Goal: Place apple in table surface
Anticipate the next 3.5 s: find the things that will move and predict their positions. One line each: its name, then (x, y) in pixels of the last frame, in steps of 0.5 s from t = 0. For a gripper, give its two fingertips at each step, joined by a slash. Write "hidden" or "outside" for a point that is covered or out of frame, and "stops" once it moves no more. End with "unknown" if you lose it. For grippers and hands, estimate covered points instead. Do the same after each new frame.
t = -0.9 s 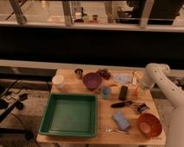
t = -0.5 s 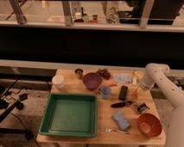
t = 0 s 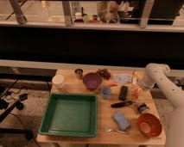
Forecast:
robot's right gripper: (139, 98)/(138, 84) (139, 98)/(138, 84) (140, 96)/(140, 82) (143, 92)/(144, 77) (144, 90)/(147, 75) stops

